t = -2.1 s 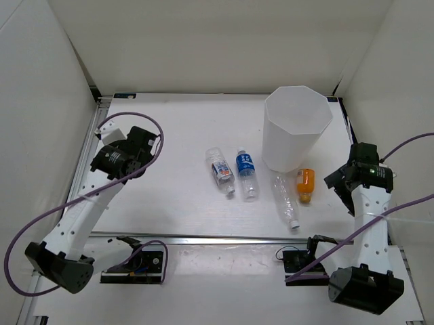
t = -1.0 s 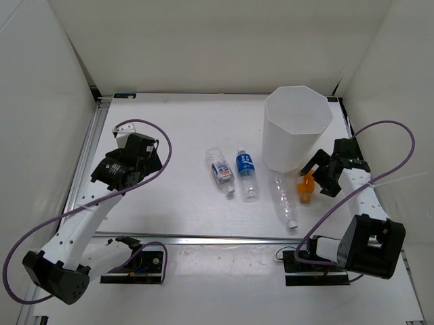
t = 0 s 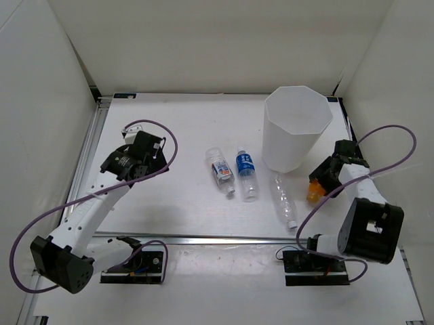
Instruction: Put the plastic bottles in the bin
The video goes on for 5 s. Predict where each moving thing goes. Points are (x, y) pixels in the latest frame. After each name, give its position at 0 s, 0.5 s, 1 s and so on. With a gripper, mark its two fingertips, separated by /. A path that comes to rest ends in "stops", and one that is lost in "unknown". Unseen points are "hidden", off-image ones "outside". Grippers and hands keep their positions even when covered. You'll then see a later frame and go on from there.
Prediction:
orange bottle: (317, 188) (343, 108) (310, 98) hidden hidden hidden hidden hidden hidden hidden hidden
clear unlabelled bottle: (283, 200) (286, 199) (285, 199) (286, 199) (286, 199) (278, 189) (287, 183) (294, 151) (313, 58) (304, 114) hidden
robot's left gripper: (135, 175)/(160, 167) (138, 171)/(163, 163) (144, 164)/(168, 155) (148, 165)/(171, 155) (151, 164)/(175, 156) (151, 165)/(175, 158) (150, 169)/(174, 162) (149, 171)/(173, 164) (152, 168)/(176, 160) (160, 155)/(180, 148) (195, 152)/(215, 143)
robot's right gripper: (312, 182)/(325, 193) (339, 105)/(350, 121) (303, 89)/(315, 102) (311, 118)/(332, 133) (274, 198)/(297, 203) (273, 201)/(295, 208) (279, 204)/(289, 208) (280, 186)/(290, 190) (290, 83)/(303, 87) (297, 89)/(323, 98) (301, 88)/(327, 98)

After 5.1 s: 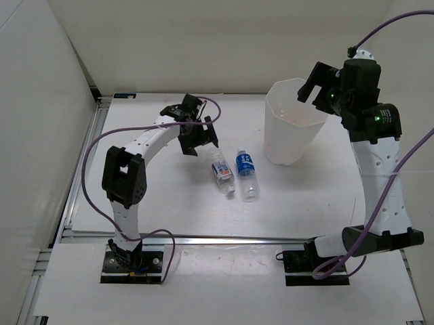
clear bottle with white, blue and orange label: (220, 171) (220, 171) (220, 172) (231, 76) (266, 58) (285, 81) (297, 123) stops
clear bottle with blue label: (247, 175) (247, 175) (247, 175) (247, 175) (247, 175) (247, 175) (247, 175) (247, 175) (247, 175) (251, 175) (261, 172)
robot's left gripper: (197, 154)/(217, 146) (207, 159)/(227, 152) (209, 167)/(224, 161) (217, 76)/(228, 62) (258, 53)/(266, 42) (272, 66)/(285, 59) (265, 79)/(285, 78) (180, 123)/(204, 120) (224, 154)/(241, 152) (240, 161)/(258, 157) (238, 172)/(256, 169)
robot's right gripper: (300, 91)/(327, 101) (301, 99)/(327, 109) (302, 104)/(329, 114) (323, 102)/(348, 118) (340, 109)/(365, 129) (350, 117)/(377, 137) (336, 112)/(363, 128) (255, 160)/(279, 157) (267, 135)/(294, 137) (303, 116)/(332, 123) (311, 117)/(341, 124)

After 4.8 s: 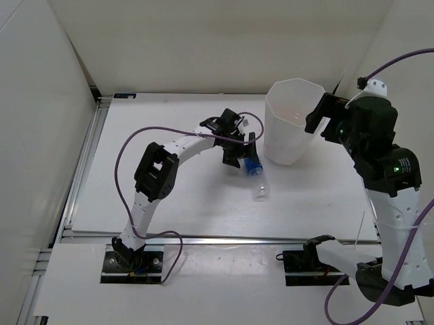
clear bottle with blue label: (256, 174) (268, 170) (272, 168) (270, 168) (269, 168) (270, 169) (271, 169) (271, 171) (269, 174) (257, 166) (255, 110)
robot's left gripper: (240, 166)/(258, 163) (241, 172)/(259, 168) (243, 171)/(261, 166) (241, 161)/(257, 150) (244, 161)/(260, 148) (249, 164)/(265, 151) (253, 165)/(268, 151) (255, 165)/(268, 152) (256, 168)/(266, 159) (231, 179)/(242, 170) (222, 102)/(234, 95)
robot's right gripper: (308, 116)/(338, 124) (313, 118)/(344, 125) (314, 124)/(344, 132) (313, 124)/(343, 132) (313, 127)/(343, 134) (314, 127)/(344, 134) (313, 130)/(343, 137) (313, 131)/(343, 138) (314, 133)/(345, 140) (314, 134)/(343, 143) (314, 131)/(344, 140)

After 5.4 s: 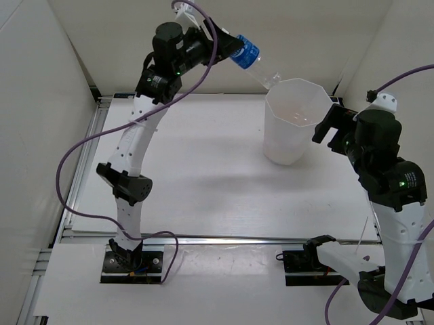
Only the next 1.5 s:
clear bottle with blue label: (254, 62) (281, 79) (284, 114) (283, 121)
robot's left gripper: (230, 47)/(242, 42) (260, 65)/(273, 61) (255, 86)/(277, 84) (141, 117)/(168, 110)
robot's right gripper: (319, 126)/(349, 136) (331, 124)/(362, 136) (328, 123)/(359, 135) (299, 122)/(328, 129)

